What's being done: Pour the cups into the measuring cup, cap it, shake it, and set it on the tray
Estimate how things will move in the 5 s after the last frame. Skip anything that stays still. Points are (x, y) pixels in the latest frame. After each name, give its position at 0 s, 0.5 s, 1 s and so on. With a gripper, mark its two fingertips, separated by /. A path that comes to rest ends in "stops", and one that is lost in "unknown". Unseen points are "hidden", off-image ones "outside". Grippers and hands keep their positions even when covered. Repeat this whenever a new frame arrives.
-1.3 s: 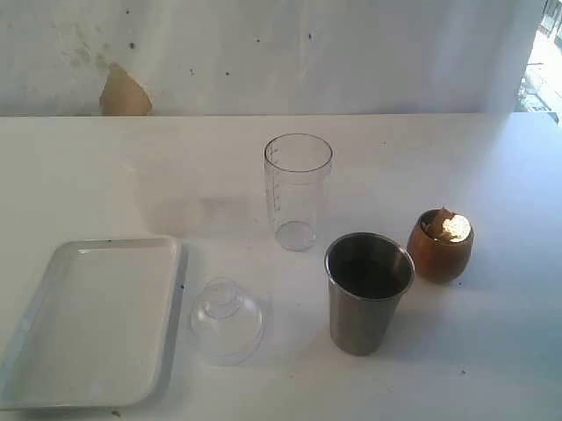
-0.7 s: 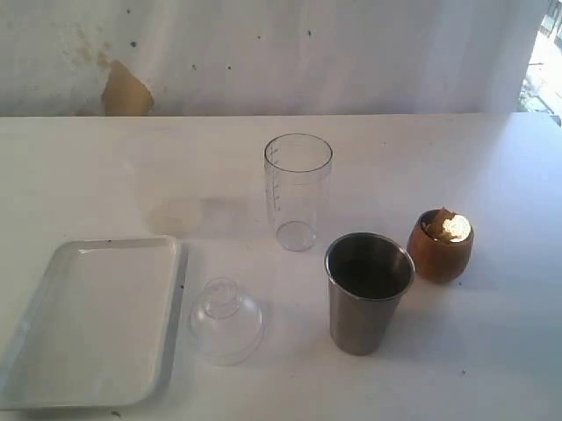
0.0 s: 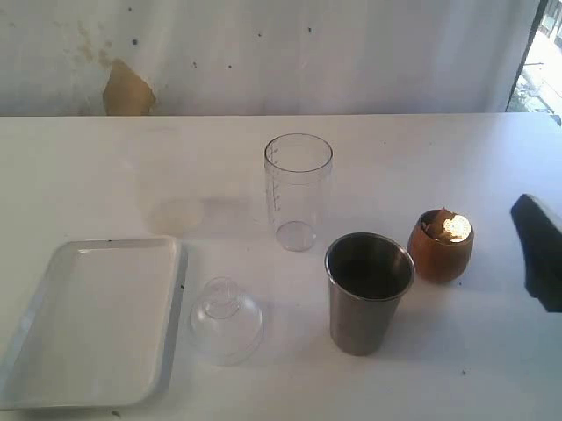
brown wooden cup: (440, 246) (440, 246) (440, 246) (440, 246) (440, 246) (440, 246) (440, 246) (437, 226) (431, 194) (426, 162) (391, 121)
small brown pieces: (440, 225) (440, 225) (440, 225) (440, 225) (440, 225) (440, 225) (440, 225) (438, 205) (435, 171) (432, 138) (393, 97)
robot's right gripper: (512, 207)/outside (433, 223)/(509, 210) (414, 248)/(481, 230) (406, 251)/(470, 233) (398, 252)/(459, 235) (391, 248)/(450, 232) (391, 248)/(450, 232) (390, 240)/(448, 224) (388, 254)/(441, 238) (386, 204)/(433, 186) (353, 95)/(399, 75)

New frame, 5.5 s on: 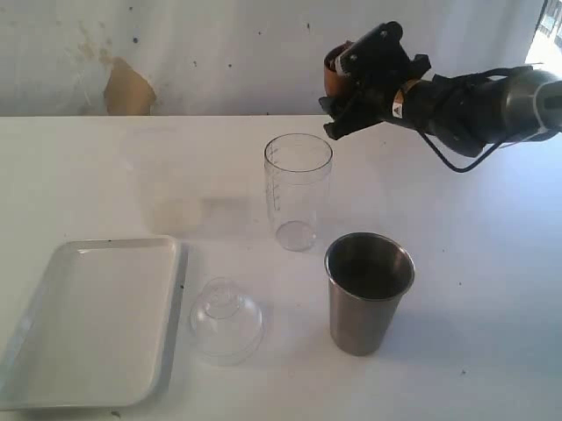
brown wooden cup: (350, 77) (335, 75) (323, 72) (321, 72) (324, 78) (328, 84) (327, 77) (327, 88) (321, 94) stops
gold coin: hidden hidden (326, 53) (323, 54) (324, 71) (326, 87) (324, 86) (323, 99) (321, 111) (320, 113) (318, 115)
small brown pieces: (344, 54) (327, 58) (312, 61) (311, 62) (313, 72) (316, 82) (314, 79) (318, 96) (316, 107) (315, 109) (314, 111)
robot's right gripper: (322, 102)/(360, 74) (312, 106)/(340, 63) (305, 97)/(329, 48) (307, 94)/(332, 46) (316, 103)/(339, 54) (315, 115)/(331, 64) (317, 106)/(328, 52) (321, 114)/(325, 60) (322, 115)/(315, 63) (318, 110)/(308, 57) (321, 110)/(306, 60)

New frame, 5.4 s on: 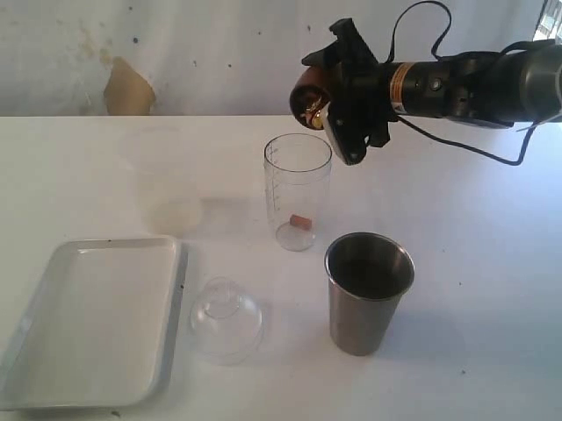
brown wooden cup: (317, 96) (316, 97) (315, 99) (315, 101) (311, 96) (305, 90) (318, 68) (393, 33) (413, 139) (403, 163) (400, 164)
gold coin: (317, 117) hidden hidden hidden hidden (299, 158) (290, 227) stops
small brown pieces: (313, 112) (307, 159) (301, 206) (295, 226) stops
robot's right gripper: (323, 109)/(304, 61) (324, 107)/(303, 62) (323, 108)/(298, 66) (325, 107)/(297, 68) (324, 96)/(294, 60) (316, 90)/(282, 56) (301, 95)/(290, 39) (382, 44)/(425, 21) (380, 158)/(416, 148) (369, 181)/(400, 165) (367, 181)/(399, 164)

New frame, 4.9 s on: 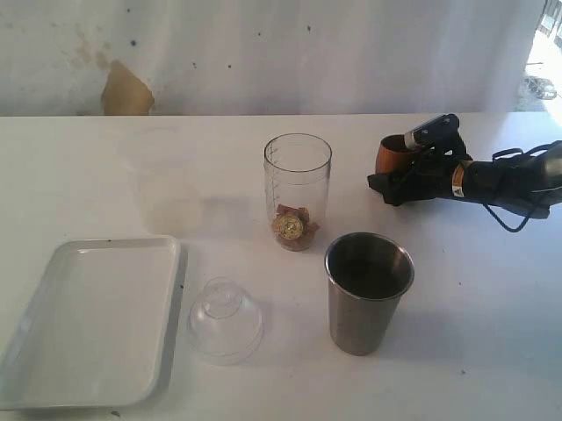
robot's right gripper: (368, 181)/(398, 164) (363, 183)/(404, 162) (368, 145)/(412, 122) (387, 51)/(438, 33) outside outside outside (373, 91)/(427, 57) (367, 205)/(419, 162) (403, 183)/(473, 134) (422, 170)/(505, 122)

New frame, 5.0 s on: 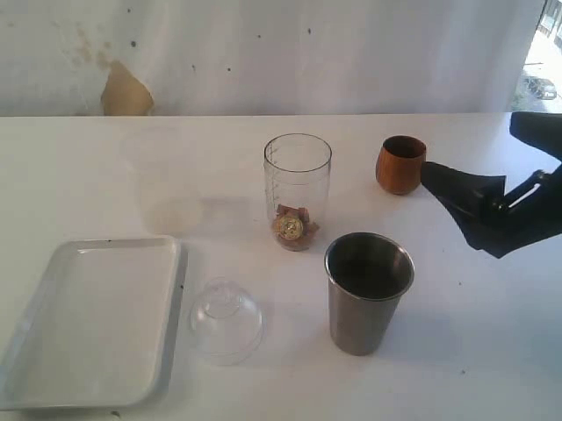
robot's right gripper: (422, 170)/(505, 122) (415, 192)/(494, 143) (453, 193)/(546, 158) (428, 221)/(514, 171) (469, 212)/outside (445, 240)/(542, 200) (378, 273)/(458, 221) (344, 313)/(411, 256) (344, 318)/(410, 261) (342, 316)/(407, 258) (346, 326)/(410, 267)

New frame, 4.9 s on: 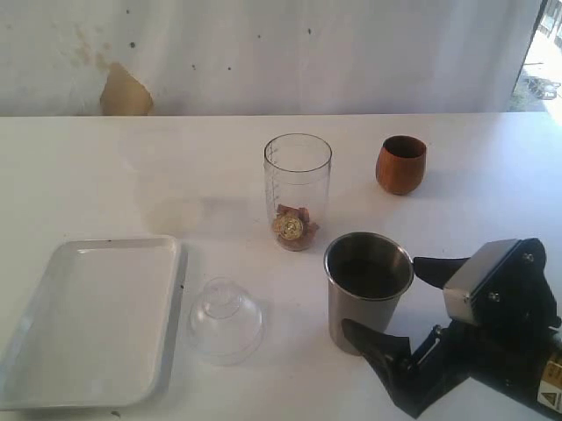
robot's right gripper: (345, 324)/(409, 264) (351, 332)/(415, 274) (343, 342)/(405, 286) (331, 332)/(390, 282) (321, 320)/(379, 273) (319, 315)/(377, 268) (314, 312)/(372, 267) (312, 311)/(369, 267) (317, 304)/(363, 268) (320, 302)/(361, 270) (320, 300)/(361, 268)

